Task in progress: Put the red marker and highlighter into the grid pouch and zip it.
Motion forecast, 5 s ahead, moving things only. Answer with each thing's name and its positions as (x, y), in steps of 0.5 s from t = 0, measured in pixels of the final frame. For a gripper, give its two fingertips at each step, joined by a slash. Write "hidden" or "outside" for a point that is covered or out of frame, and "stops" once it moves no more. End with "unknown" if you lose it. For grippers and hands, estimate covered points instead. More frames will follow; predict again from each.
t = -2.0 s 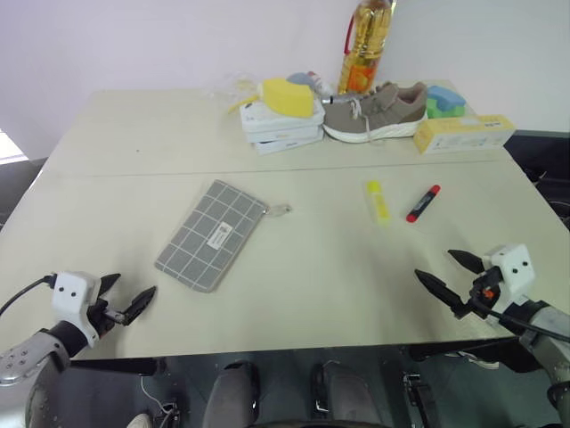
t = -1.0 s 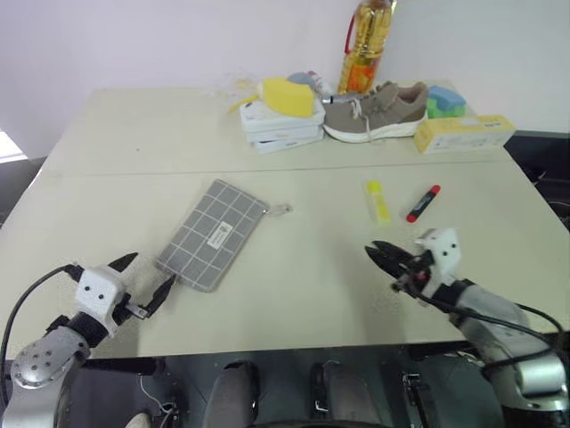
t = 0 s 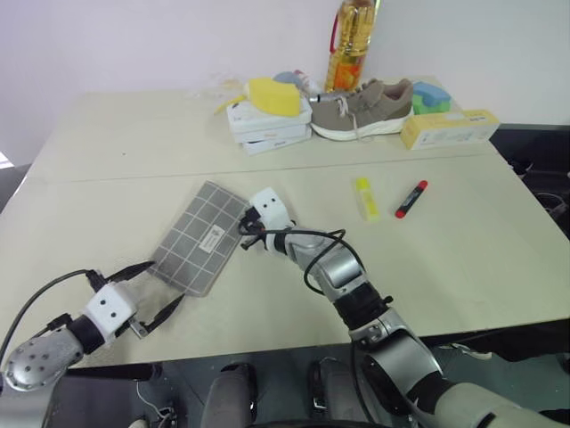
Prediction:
gray grid zipper pouch: (200, 239) (201, 239) (207, 229) (208, 218) (204, 220) (203, 220) (203, 220) (214, 222) (237, 226) (253, 223) (263, 218)
left gripper: (156, 261)/(185, 293) (164, 258)/(186, 294) (191, 255)/(201, 278) (194, 255)/(199, 264) (181, 250)/(199, 280) (180, 244)/(199, 279) (191, 238)/(201, 269) (211, 243)/(210, 266) (231, 252)/(226, 266) (245, 248)/(238, 259) (253, 241)/(248, 251)
right gripper: (242, 218)/(246, 214) (244, 218)/(248, 214) (244, 219)/(248, 215) (242, 219)/(245, 214) (230, 208)/(235, 204) (227, 210)/(232, 205) (228, 209)/(232, 204) (246, 213)/(256, 206) (292, 223)/(314, 211) (302, 228)/(321, 217) (298, 228)/(311, 220)

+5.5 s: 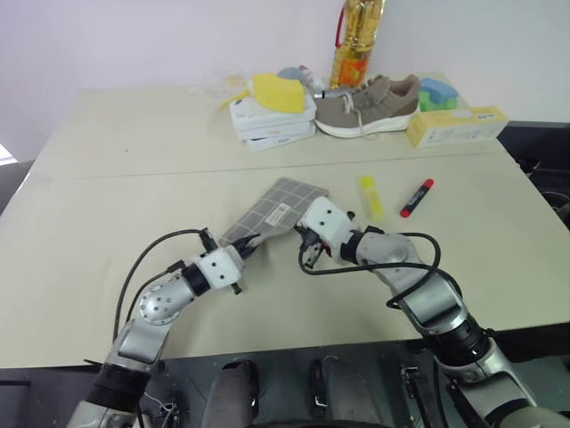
gray grid zipper pouch: (273, 214) (290, 202) (290, 195) (283, 199) (278, 195) (284, 192) (294, 188) (300, 191) (306, 205) (309, 229) (315, 230)
yellow highlighter: (371, 198) (371, 198) (371, 198) (370, 197) (372, 194) (376, 188) (368, 184) (357, 188) (354, 209) (334, 243) (320, 238)
left gripper: (261, 235)/(258, 243) (280, 218)/(279, 227) (282, 212)/(281, 221) (264, 220)/(266, 226) (251, 216)/(256, 220) (253, 213)/(258, 216) (265, 204)/(269, 207) (271, 206)/(274, 208) (271, 220)/(276, 224) (272, 245)/(276, 253) (275, 243)/(279, 252)
right gripper: (295, 227)/(300, 223) (270, 235)/(273, 232) (267, 249)/(272, 238) (325, 227)/(344, 206) (366, 207)/(385, 201) (376, 205)/(388, 200) (368, 201)/(382, 190) (358, 205)/(372, 192) (358, 225)/(370, 212) (342, 254)/(349, 239) (339, 254)/(362, 225)

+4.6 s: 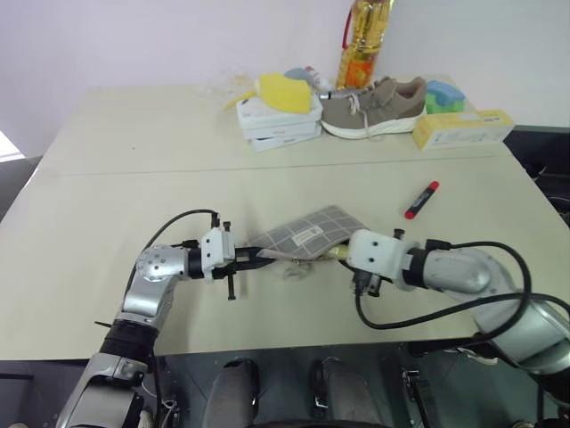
gray grid zipper pouch: (309, 235) (315, 228) (309, 210) (305, 201) (304, 199) (305, 198) (309, 202) (319, 213) (329, 216) (333, 204) (337, 192)
yellow highlighter: (330, 251) (319, 235) (312, 213) (309, 200) (310, 197) (311, 196) (316, 199) (326, 210) (337, 214) (343, 199) (348, 185)
red and black marker: (422, 200) (423, 201) (423, 201) (408, 204) (385, 210) (363, 217) (355, 227) (349, 227) (341, 220) (340, 205) (338, 190)
left gripper: (273, 251)/(276, 259) (274, 241)/(278, 250) (270, 226)/(275, 233) (269, 217)/(274, 223) (269, 215)/(274, 220) (269, 214)/(275, 220) (272, 218)/(277, 224) (280, 228)/(284, 236) (289, 232)/(294, 239) (294, 218)/(299, 224) (298, 204)/(304, 210)
right gripper: (338, 260)/(344, 245) (345, 249)/(369, 218) (381, 225)/(405, 207) (392, 219)/(410, 211) (382, 224)/(395, 215) (370, 231)/(379, 220) (362, 238)/(369, 226) (356, 235)/(362, 223) (343, 230)/(349, 219) (329, 222)/(337, 213) (314, 215)/(326, 208)

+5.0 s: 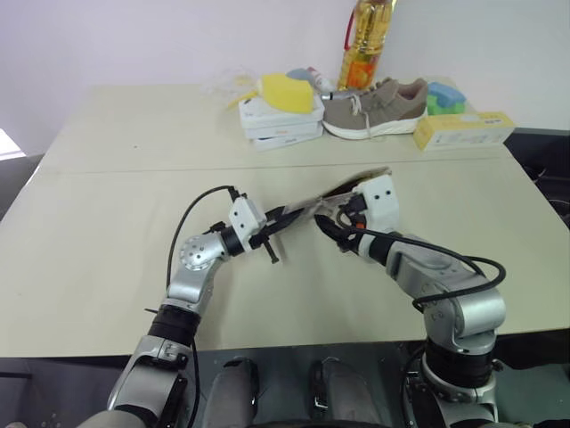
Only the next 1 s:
gray grid zipper pouch: (337, 192) (338, 198) (322, 213)
left gripper: (298, 204)/(304, 210) (294, 208)/(299, 212) (277, 218)/(280, 231)
right gripper: (314, 215)/(326, 208) (355, 207)/(360, 204) (408, 210)/(412, 207)

